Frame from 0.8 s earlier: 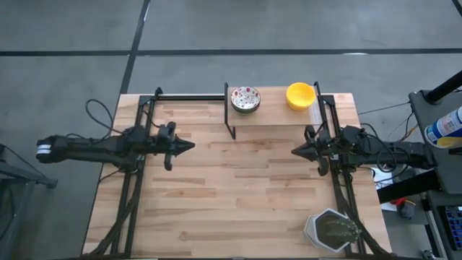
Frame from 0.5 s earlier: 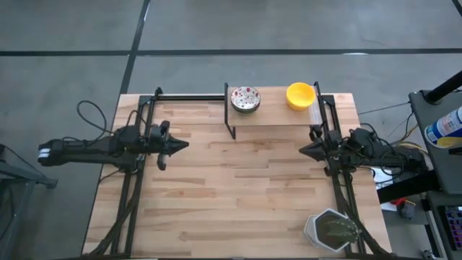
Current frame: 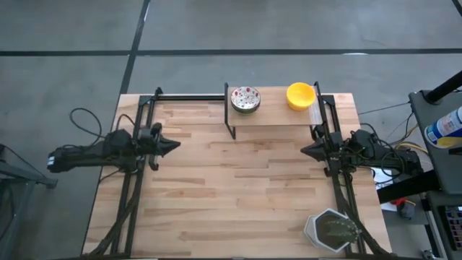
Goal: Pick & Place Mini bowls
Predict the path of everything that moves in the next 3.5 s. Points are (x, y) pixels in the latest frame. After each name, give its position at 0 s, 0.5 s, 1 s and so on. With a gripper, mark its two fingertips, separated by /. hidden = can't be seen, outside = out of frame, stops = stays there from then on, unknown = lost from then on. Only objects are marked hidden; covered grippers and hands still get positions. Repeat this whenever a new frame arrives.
robot's right gripper: (301, 151)/(301, 151) (296, 153)/(296, 153) (292, 156)/(292, 156) stops

